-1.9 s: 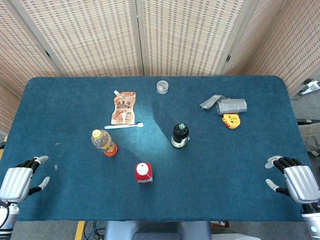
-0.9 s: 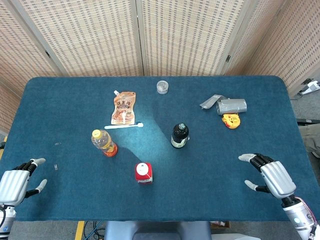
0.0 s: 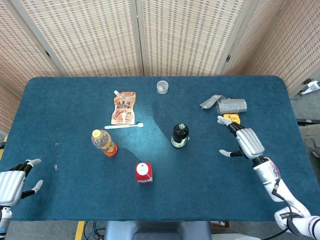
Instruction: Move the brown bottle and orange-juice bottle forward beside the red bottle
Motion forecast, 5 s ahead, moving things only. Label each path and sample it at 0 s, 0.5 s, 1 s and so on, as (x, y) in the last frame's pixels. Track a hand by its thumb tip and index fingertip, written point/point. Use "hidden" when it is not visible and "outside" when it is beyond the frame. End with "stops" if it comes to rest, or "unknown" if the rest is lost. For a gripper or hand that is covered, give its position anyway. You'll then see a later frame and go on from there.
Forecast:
dark brown bottle: (180, 136) (180, 136) (180, 136) (180, 137) (182, 142) (187, 154) (189, 169) (188, 172) stops
right robot hand: (220, 151)/(218, 117) (196, 146)/(193, 113) (184, 146)/(181, 115) (177, 146)/(175, 126) (176, 151)/(174, 135) (181, 164)/(178, 146) (182, 179)/(179, 163) (182, 181)/(178, 166) (183, 182)/(176, 164) (186, 183)/(174, 150) (197, 181)/(184, 148)

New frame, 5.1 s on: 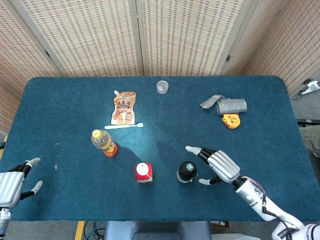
orange-juice bottle with yellow cap: (105, 143) (105, 143) (105, 143) (105, 143) (105, 143) (105, 143) (105, 143) (104, 143) (104, 144) (101, 146) (96, 147)
left robot hand: (41, 181)/(39, 160) (50, 178)/(46, 152) (63, 167)/(58, 140) (79, 163)/(71, 131) (92, 159)/(85, 127) (99, 156)/(93, 125) (106, 154)/(100, 125) (112, 151)/(107, 126) (113, 149)/(110, 132) (111, 150)/(108, 133) (106, 152)/(103, 133)
right robot hand: (199, 181)/(186, 148) (237, 181)/(228, 157) (249, 190)/(243, 166) stops

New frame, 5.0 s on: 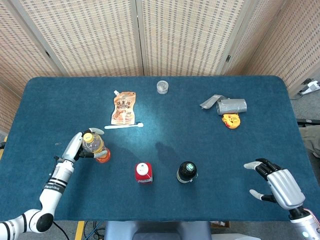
orange-juice bottle with yellow cap: (96, 147) (91, 157) (93, 166) (97, 171) (100, 172) (102, 173) (101, 174) (100, 175) stops
left robot hand: (106, 152)/(103, 133) (102, 163)/(100, 142) (104, 173)/(102, 151) (108, 178)/(106, 156) (111, 180)/(110, 158) (112, 180)/(111, 158) (111, 182)/(108, 151) (108, 183)/(104, 147) (103, 184)/(97, 147) (93, 185)/(86, 148) (78, 188)/(70, 150)

